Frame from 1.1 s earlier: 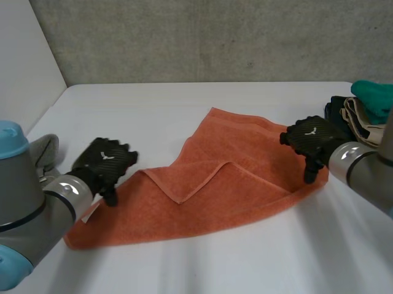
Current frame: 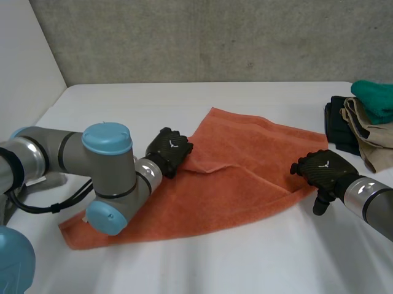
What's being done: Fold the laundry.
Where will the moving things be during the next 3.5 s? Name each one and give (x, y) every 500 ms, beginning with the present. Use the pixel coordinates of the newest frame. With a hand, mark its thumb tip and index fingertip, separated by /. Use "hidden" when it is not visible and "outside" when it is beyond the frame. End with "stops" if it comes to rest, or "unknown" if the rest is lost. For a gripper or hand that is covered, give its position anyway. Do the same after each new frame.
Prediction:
orange towel: (209, 185) (183, 161) (174, 133) (168, 129) (160, 117) (201, 139) (218, 138) (198, 105)
left robot hand: (174, 173)/(190, 148) (142, 96)/(153, 66) (110, 60)/(114, 24) (98, 51)/(102, 14) (68, 42)/(57, 8) (57, 86)/(49, 58) (69, 112)/(69, 91) (80, 103)/(80, 89)
right robot hand: (318, 212)/(292, 171) (331, 184)/(310, 134) (328, 138)/(317, 87) (317, 151)/(301, 104) (329, 131)/(317, 104) (346, 95)/(336, 80) (339, 93)/(328, 79) (323, 103)/(316, 89)

